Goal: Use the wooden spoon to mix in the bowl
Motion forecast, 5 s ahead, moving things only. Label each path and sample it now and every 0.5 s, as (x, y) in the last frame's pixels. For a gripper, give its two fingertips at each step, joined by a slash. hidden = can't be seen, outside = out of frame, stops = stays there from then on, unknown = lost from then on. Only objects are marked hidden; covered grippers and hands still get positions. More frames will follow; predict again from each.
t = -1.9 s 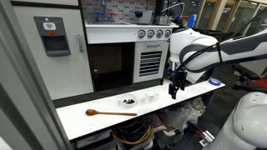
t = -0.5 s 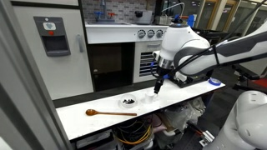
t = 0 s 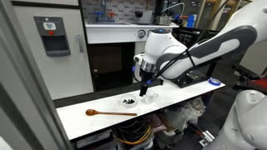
gripper: (141, 84)/(141, 95) (133, 92)/(135, 103) (132, 95)/(134, 106) (132, 95)/(134, 106) (131, 93)/(133, 104) (122, 92)/(124, 103) (118, 99)/(120, 110) (116, 102)/(116, 112) (114, 103)/(112, 114) (114, 105)/(113, 116) (115, 107)/(113, 118)

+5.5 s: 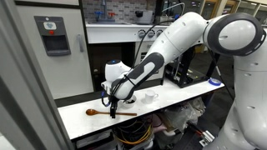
wooden spoon: (110, 113) (110, 113) (110, 113) (110, 113) (110, 113) (109, 111) (109, 105) (116, 97) (125, 88) (132, 81) (135, 80)
gripper: (115, 107)/(114, 117) (115, 106)/(113, 117) (114, 108)/(113, 118) (114, 110)/(113, 116) (113, 112)/(113, 114) (112, 112)/(112, 113) (112, 104)/(112, 106) (119, 95)/(119, 97) (128, 83)/(129, 85) (134, 78)/(135, 79) (136, 77)/(137, 78)

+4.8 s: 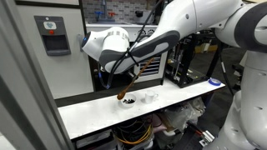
gripper: (135, 77)/(136, 78) (136, 77)/(137, 78) (136, 77)/(137, 78) (136, 78)/(138, 79) (138, 79)/(140, 79) (139, 81)/(140, 81) (139, 80)/(140, 81) (137, 77)/(138, 78) (134, 79)/(135, 80) (131, 81)/(132, 81) (129, 82)/(130, 83)

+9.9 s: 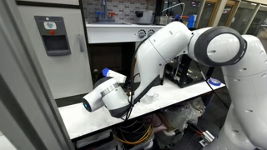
gripper: (130, 80)/(131, 80) (129, 79)/(131, 79) (129, 79)/(130, 79) (128, 80)/(130, 80) (126, 81)/(128, 82) (124, 82)/(126, 83) (125, 82)/(126, 82) (126, 81)/(128, 81) (128, 81)/(130, 81) (128, 81)/(130, 82) (126, 81)/(127, 82)

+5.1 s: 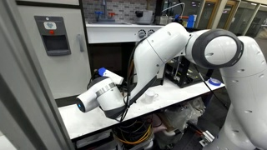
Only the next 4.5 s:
wooden spoon: (128, 80) (126, 80) (126, 80) (128, 80) (129, 80) (130, 79) (131, 73) (131, 71) (131, 70) (127, 75)
gripper: (126, 81)/(127, 82) (123, 81)/(125, 82) (123, 82)/(125, 83) (125, 83)/(126, 83) (128, 82)/(129, 83) (129, 80)/(131, 81) (131, 73)/(132, 74) (133, 68)/(135, 69) (135, 66)/(136, 68) (132, 71)/(132, 72)

